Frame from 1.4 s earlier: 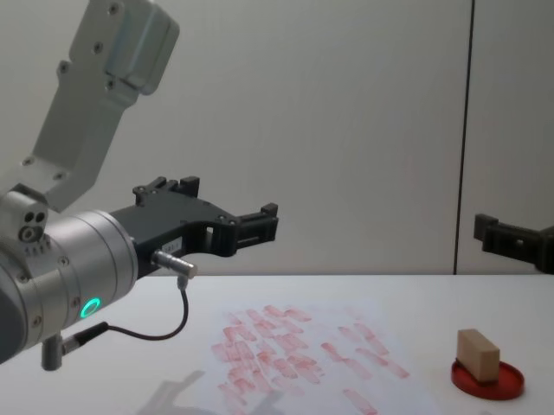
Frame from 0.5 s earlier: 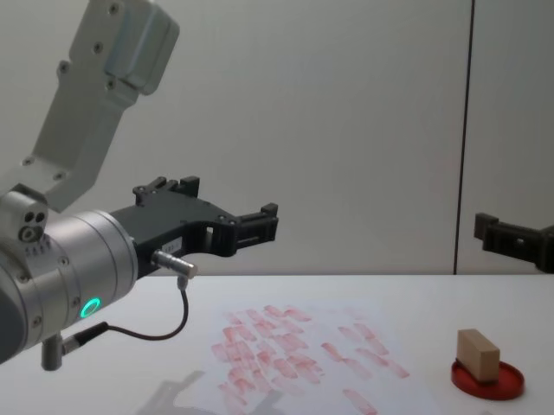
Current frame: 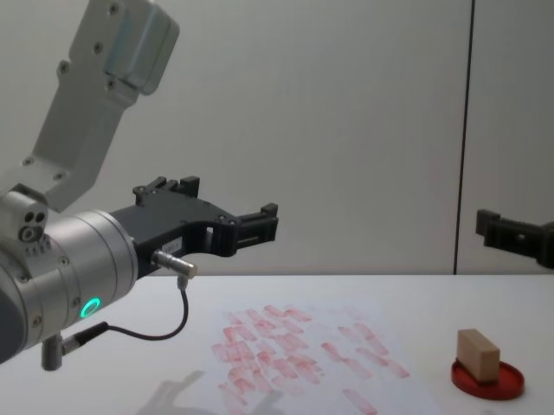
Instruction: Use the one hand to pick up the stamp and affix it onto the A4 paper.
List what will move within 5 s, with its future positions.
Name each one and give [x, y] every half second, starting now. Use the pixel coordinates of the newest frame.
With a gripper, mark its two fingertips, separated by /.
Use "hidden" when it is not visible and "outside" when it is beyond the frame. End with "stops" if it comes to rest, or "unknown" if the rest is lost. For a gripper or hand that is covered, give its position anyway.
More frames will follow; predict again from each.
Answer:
wooden block stamp: [478, 355] [478, 355] [478, 355] [478, 355] [478, 355] [478, 355] [478, 355] [480, 354] [490, 348] [503, 322] [509, 348]
right gripper: [482, 222]/[552, 222] [484, 250]/[552, 247] [485, 278]/[552, 271] [486, 305]/[552, 296] [475, 318]/[542, 306] [463, 330]/[531, 316] [451, 342]/[520, 327] [463, 348]/[499, 339] [474, 342]/[499, 335] [488, 314]/[513, 307] [493, 340]/[518, 334]

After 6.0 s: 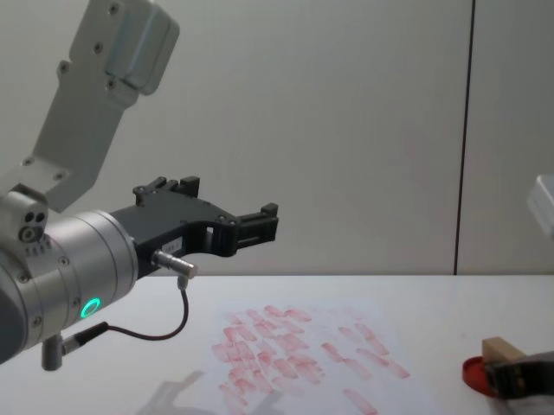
wooden block stamp: [506, 363] [508, 312] [499, 248] [434, 290] [393, 344] [389, 371] [388, 376] [389, 370] [391, 330] [394, 291] [405, 260]
right gripper: [490, 374]/[518, 366] [492, 321]/[518, 314] [480, 257]/[508, 252] [419, 301]/[447, 293] [377, 355]/[405, 346] [373, 383]/[401, 373] [372, 389]/[400, 379] [374, 382]/[401, 373] [376, 342]/[404, 333] [379, 302]/[406, 294] [390, 271]/[418, 263]

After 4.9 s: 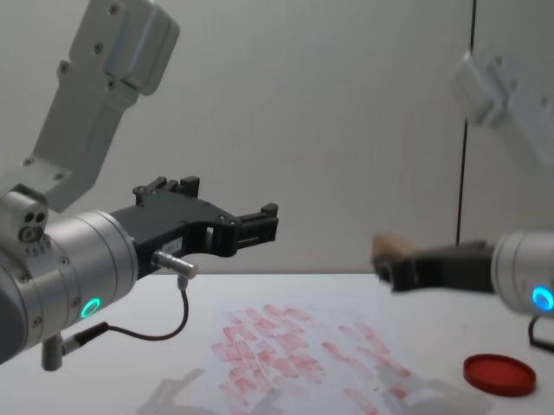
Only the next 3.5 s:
wooden block stamp: [396, 259] [441, 264] [486, 269] [532, 274] [520, 325] [514, 357] stops
right gripper: [381, 270]/[409, 262] [426, 274]/[453, 267] [470, 279]/[498, 272] [515, 284]/[543, 278] [502, 315]/[535, 309] [492, 321]/[534, 315] [488, 291]/[546, 283] [485, 272]/[552, 264]

